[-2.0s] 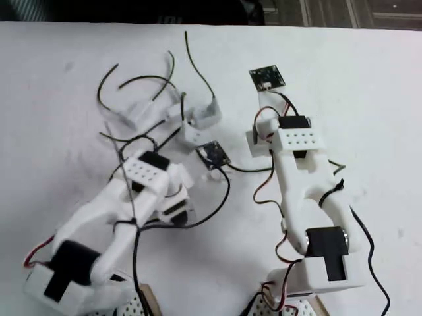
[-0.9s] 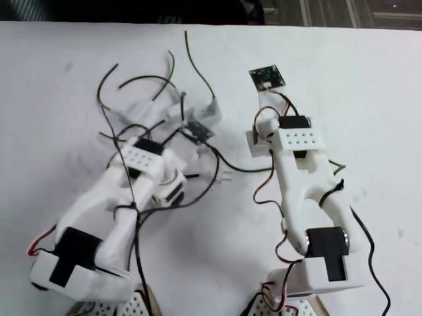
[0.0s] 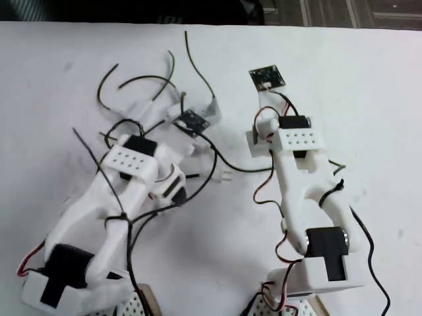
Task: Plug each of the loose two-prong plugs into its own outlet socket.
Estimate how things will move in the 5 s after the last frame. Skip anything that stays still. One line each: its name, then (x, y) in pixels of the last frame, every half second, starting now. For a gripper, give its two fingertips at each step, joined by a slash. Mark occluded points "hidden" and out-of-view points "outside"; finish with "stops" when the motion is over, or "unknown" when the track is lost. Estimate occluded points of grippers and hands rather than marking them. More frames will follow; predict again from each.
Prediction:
white two-prong plug with black cord: (215, 175) (215, 175) (215, 175) (215, 175) (215, 175) (213, 170) (212, 166) (214, 164) (216, 162) (218, 170) (221, 178)
left gripper: (166, 185)/(182, 200) (135, 182)/(150, 194) (84, 182)/(99, 186) (83, 187)/(98, 191) stops
right gripper: (258, 144)/(273, 141) (258, 145)/(273, 142) (251, 156)/(265, 151) (218, 185)/(232, 172) (207, 190)/(222, 172) (208, 182)/(220, 163) (209, 176)/(221, 158) (211, 173)/(221, 157) (212, 170)/(222, 155) (214, 177)/(223, 164) (218, 183)/(227, 171)

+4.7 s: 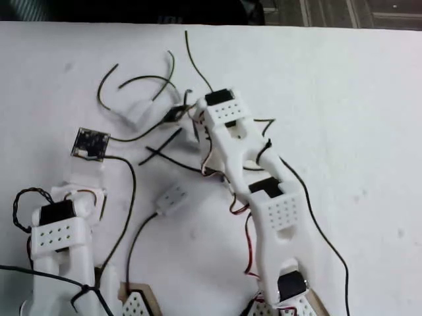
white two-prong plug with black cord: (219, 176) (223, 179) (230, 179) (232, 181) (232, 183) (234, 184) (244, 199) (257, 219) (258, 237) (245, 247) (239, 256)
right gripper: (215, 182)/(224, 170) (220, 184)/(229, 172) (229, 185)/(236, 173) (231, 188)/(239, 174) (231, 189)/(239, 176) (231, 190)/(240, 178) (242, 205)/(250, 193) (254, 225)/(262, 213) (255, 243)/(263, 230) (243, 254)/(250, 240) (236, 262)/(243, 249)

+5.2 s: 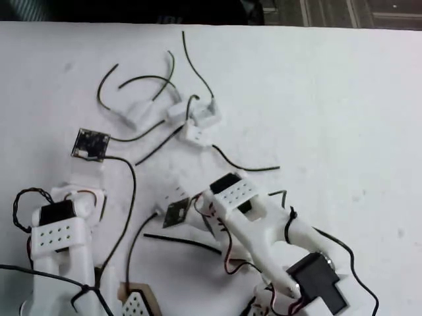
white two-prong plug with black cord: (237, 259) (240, 262) (239, 262) (237, 260) (235, 259) (233, 231) (226, 209) (212, 197) (206, 199) (205, 194) (207, 187)
white outlet socket with black cord: (171, 199) (171, 199) (171, 199) (171, 199) (171, 199) (174, 184) (176, 175) stops
right gripper: (234, 265)/(242, 253) (237, 268)/(245, 256) (236, 268)/(244, 255) (234, 266)/(241, 254) (231, 265)/(239, 253) (230, 236)/(238, 225) (223, 215)/(232, 204) (208, 203)/(218, 192) (203, 205)/(213, 194) (204, 201)/(213, 189) (203, 193)/(214, 183)

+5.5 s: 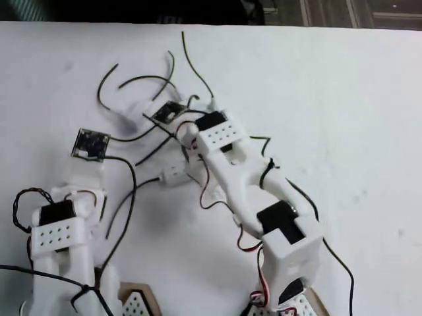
white two-prong plug with black cord: (209, 181) (208, 181) (208, 180) (203, 184) (202, 183) (196, 184) (196, 188) (203, 185) (220, 173) (238, 162) (241, 162)
right gripper: (203, 186)/(215, 177) (202, 185)/(214, 177) (201, 185)/(214, 176) (198, 188)/(210, 179) (196, 188)/(208, 178) (191, 189)/(203, 179) (190, 194)/(202, 184) (197, 190)/(209, 180) (215, 179)/(227, 169) (232, 168)/(244, 158) (235, 169)/(248, 159)

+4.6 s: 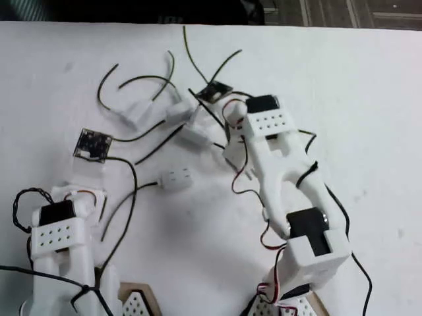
white two-prong plug with black cord: (241, 159) (241, 163) (237, 161) (236, 168) (234, 175) (237, 186) (239, 196) (238, 203) (236, 209) (237, 212) (225, 205)
left gripper: (84, 188)/(99, 192) (84, 188)/(99, 192) (84, 188)/(99, 192) (84, 188)/(99, 192) (84, 188)/(99, 192) (84, 188)/(99, 192) (84, 188)/(99, 192) (84, 188)/(99, 192) (84, 188)/(99, 192) (84, 188)/(99, 192) (91, 178)/(107, 182)
right gripper: (235, 165)/(248, 156) (235, 170)/(248, 160) (231, 169)/(244, 158) (230, 175)/(242, 164) (229, 182)/(241, 171) (233, 192)/(244, 181) (236, 202)/(246, 191) (236, 209)/(246, 198) (234, 215)/(244, 204) (234, 218)/(244, 208) (220, 208)/(231, 198)

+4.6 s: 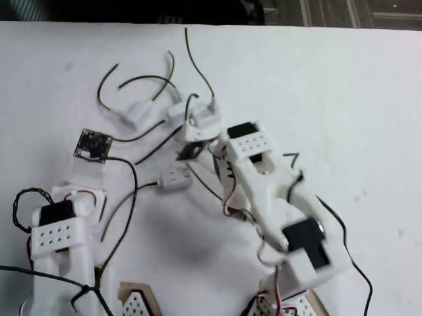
white two-prong plug with black cord: (237, 213) (222, 203) (207, 192) (190, 187) (176, 194) (174, 191) (174, 198) (178, 202) (177, 204) (174, 208) (187, 198)
left gripper: (84, 188)/(99, 192) (93, 176)/(109, 180) (103, 163)/(119, 168) (115, 153)/(132, 158) (135, 154)/(152, 162) (145, 158)/(162, 167) (143, 161)/(160, 170) (126, 161)/(143, 167) (117, 156)/(133, 160) (133, 157)/(149, 164) (127, 157)/(143, 164)
right gripper: (234, 219)/(244, 208) (217, 206)/(228, 196) (199, 193)/(211, 184) (181, 185)/(194, 177) (167, 192)/(181, 185) (166, 194)/(179, 187) (166, 197)/(179, 190) (169, 197)/(183, 190) (167, 201)/(181, 193) (164, 204)/(179, 196) (175, 195)/(190, 187)

